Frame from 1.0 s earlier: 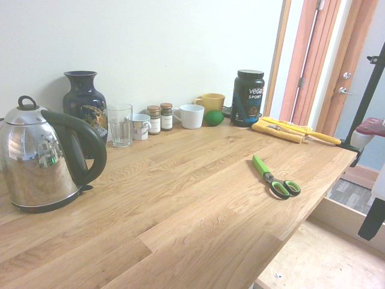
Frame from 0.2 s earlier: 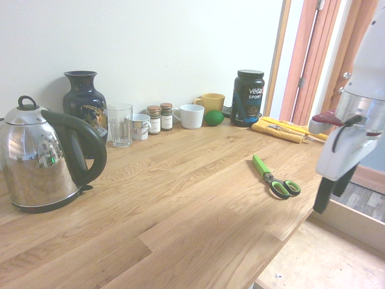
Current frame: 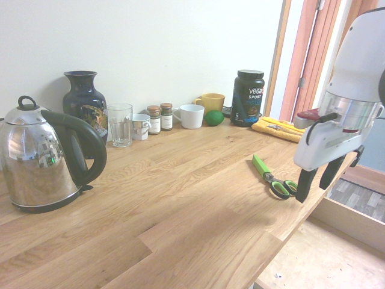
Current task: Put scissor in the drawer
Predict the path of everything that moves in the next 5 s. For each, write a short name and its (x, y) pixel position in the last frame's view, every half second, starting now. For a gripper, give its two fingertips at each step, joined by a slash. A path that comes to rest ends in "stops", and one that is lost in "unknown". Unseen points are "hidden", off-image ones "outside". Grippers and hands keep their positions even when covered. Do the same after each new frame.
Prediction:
green and black scissors: (276, 180) (276, 180) (276, 180) (276, 180) (276, 180) (276, 180) (276, 180) (276, 181) (277, 177) (280, 166) (303, 168)
robot gripper: (300, 201)/(323, 188) (270, 193)/(296, 184) (259, 185)/(285, 180) (263, 185)/(289, 180) (260, 184)/(287, 179) (257, 184)/(283, 179) (260, 184)/(279, 180) (264, 183)/(276, 180) (267, 179)/(275, 176) (269, 169)/(278, 166) (293, 173)/(302, 169)

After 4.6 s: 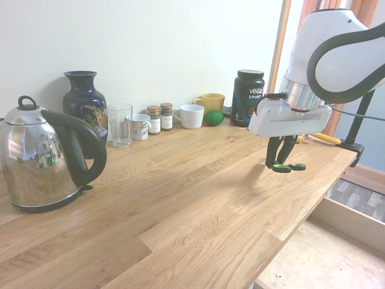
green and black scissors: (281, 163) (308, 169) (335, 176) (363, 182) (373, 218) (369, 249) (356, 269) (342, 275) (334, 278) (330, 280) (328, 281)
robot gripper: (269, 167)/(279, 164) (299, 174)/(307, 170) (328, 180)/(336, 176) (358, 187)/(365, 182) (373, 226)/(379, 220) (368, 257)/(373, 250) (353, 276)/(357, 270) (337, 283)/(342, 276) (330, 286)/(334, 279) (327, 288)/(333, 278) (324, 287)/(335, 272)

